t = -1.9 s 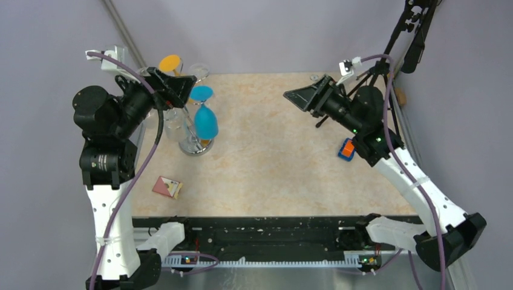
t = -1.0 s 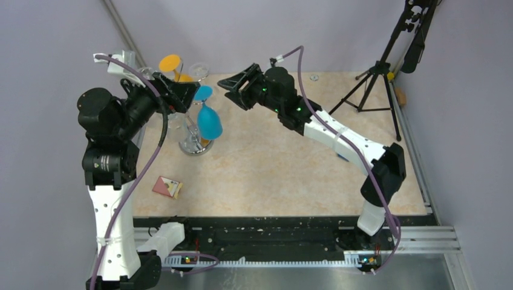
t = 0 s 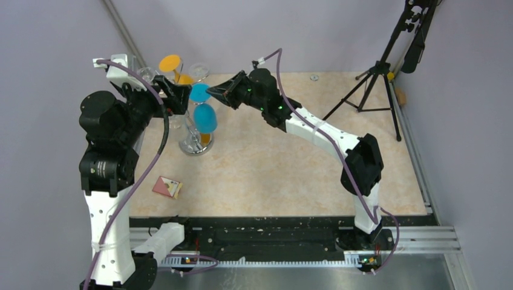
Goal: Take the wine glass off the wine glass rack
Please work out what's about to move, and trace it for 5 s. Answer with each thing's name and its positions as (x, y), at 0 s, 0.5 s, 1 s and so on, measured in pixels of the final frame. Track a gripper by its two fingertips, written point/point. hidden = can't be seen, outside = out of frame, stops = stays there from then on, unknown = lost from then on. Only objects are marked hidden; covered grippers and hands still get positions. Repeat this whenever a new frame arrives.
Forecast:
blue wine glass: (204, 113) (204, 117) (204, 121) (201, 112) (201, 104) (216, 104) (244, 83) (261, 56) (255, 55) (250, 61) (247, 66)
robot's left gripper: (162, 86)/(189, 85) (159, 88)/(188, 87) (159, 88)/(187, 87) (159, 88)/(187, 87) (160, 88)/(188, 87) (169, 87)/(196, 88) (197, 78)/(215, 77) (226, 70)/(225, 55) (238, 58)/(233, 49) (232, 50)/(232, 50) (234, 52)/(234, 52)
robot's right gripper: (207, 91)/(207, 92) (210, 91)/(210, 92) (203, 98)/(204, 99) (201, 90)/(201, 91) (199, 85)/(199, 85) (215, 85)/(216, 85) (256, 70)/(256, 71) (297, 40)/(296, 40) (295, 44)/(294, 44) (292, 56)/(291, 57) (299, 71)/(296, 86)

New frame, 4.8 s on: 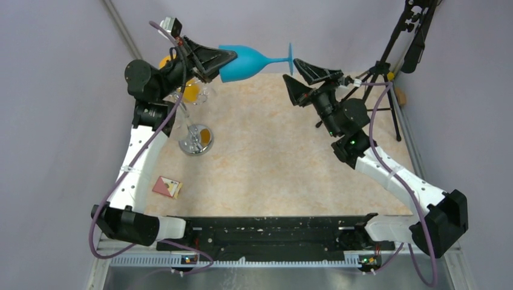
blue wine glass: (248, 62) (246, 70) (251, 102) (253, 113) stops
robot's left gripper: (235, 52)/(235, 52) (245, 61)/(245, 61) (264, 103)/(264, 103) (262, 109)/(262, 109) (260, 111)/(265, 111) (252, 98)/(268, 98) (208, 61)/(230, 55) (181, 74)/(192, 62) (192, 85)/(196, 75) (190, 74)/(191, 68) (193, 75)/(195, 67)
robot's right gripper: (296, 59)/(286, 73) (306, 92)/(312, 104) (312, 120)/(325, 127) (313, 123)/(329, 128) (312, 117)/(328, 121) (309, 115)/(325, 118) (302, 112)/(317, 116) (295, 114)/(309, 117) (298, 112)/(312, 116) (301, 111)/(315, 115) (303, 110)/(317, 114)

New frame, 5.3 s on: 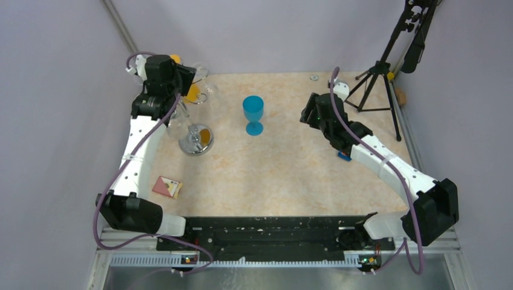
clear wine glass: (206, 89) (206, 89) (206, 89) (205, 89) (205, 89) (205, 89) (202, 85) (199, 81) (206, 75) (213, 71) (233, 74)
robot's left gripper: (191, 78)/(194, 69) (191, 78)/(194, 70) (196, 74)/(198, 70) (197, 70)/(197, 70) (203, 70)/(203, 70) (200, 71)/(200, 71) (189, 73)/(189, 73) (186, 64)/(186, 64) (194, 54)/(194, 54) (198, 53)/(198, 53) (211, 51)/(211, 51)
robot's right gripper: (304, 111)/(318, 115) (305, 111)/(319, 115) (306, 113)/(320, 117) (306, 112)/(320, 117) (306, 113)/(320, 117) (306, 113)/(319, 117) (305, 113)/(319, 117) (305, 113)/(319, 117) (305, 112)/(319, 117) (302, 113)/(317, 118) (290, 110)/(308, 117)

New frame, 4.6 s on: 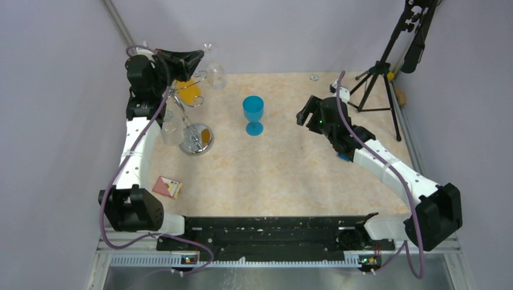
clear wine glass: (215, 70) (239, 76) (264, 81) (273, 91) (277, 107) (279, 111) (281, 113) (282, 112) (283, 104) (284, 84) (287, 80)
robot's left gripper: (202, 51)/(202, 51) (216, 51)/(216, 51) (249, 61)/(249, 61) (251, 67)/(251, 67) (269, 88)/(269, 88) (270, 91)/(270, 91) (272, 92)/(272, 92) (273, 92)/(273, 92) (264, 100)/(265, 84) (262, 97)/(263, 86) (266, 88)/(265, 83)
robot's right gripper: (299, 114)/(316, 120) (286, 104)/(302, 112) (287, 84)/(293, 93) (299, 88)/(310, 88) (276, 96)/(284, 83) (270, 105)/(280, 86) (266, 125)/(275, 101) (272, 105)/(273, 104) (285, 84)/(286, 83) (292, 63)/(292, 63) (297, 61)/(297, 61)

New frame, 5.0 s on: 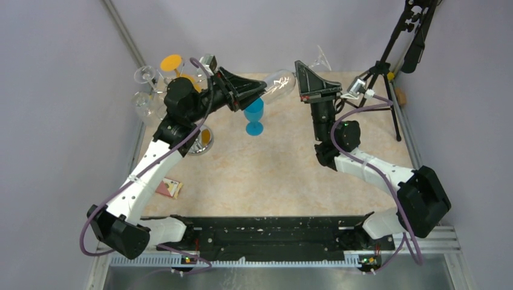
clear wine glass: (287, 80) (288, 82) (280, 86) (274, 92) (277, 107) (278, 121) (276, 117) (275, 114) (279, 115) stops
robot's left gripper: (266, 88)/(266, 83) (267, 82)/(267, 82) (265, 85)/(265, 85) (266, 86)/(266, 86) (281, 103)/(281, 103) (285, 122)/(285, 122) (283, 121)/(283, 121) (282, 118)/(282, 118) (283, 115)/(286, 116) (279, 104)/(293, 106) (226, 60)/(250, 58)
robot's right gripper: (298, 61)/(298, 61) (301, 67)/(301, 66) (291, 83)/(291, 82) (303, 110)/(301, 107) (326, 110)/(336, 115) (332, 132)/(346, 137) (335, 139)/(350, 143) (334, 139)/(348, 142) (332, 139)/(347, 143) (329, 137)/(345, 141) (316, 133)/(331, 136)

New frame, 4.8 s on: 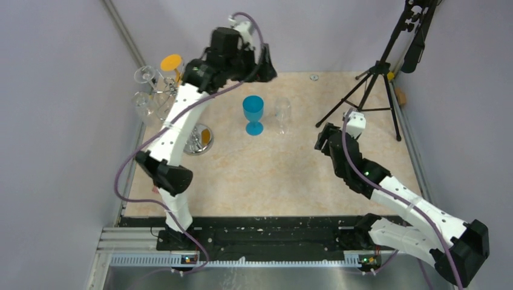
clear wine glass: (147, 111) (147, 111) (147, 111) (147, 111) (147, 111) (146, 112) (144, 114) (140, 115) stops
robot's left gripper: (253, 75)/(275, 75) (163, 56)/(188, 46) (114, 107)/(131, 84) (129, 116)/(136, 100) (132, 112)/(138, 95) (137, 106)/(139, 98) (136, 109)/(139, 101) (133, 108)/(135, 104) (134, 102)/(134, 102) (136, 98)/(136, 98) (129, 98)/(129, 98)
robot's right gripper: (321, 134)/(336, 137) (310, 130)/(325, 133) (313, 129)/(328, 131) (315, 128)/(328, 130) (317, 127)/(330, 130) stops

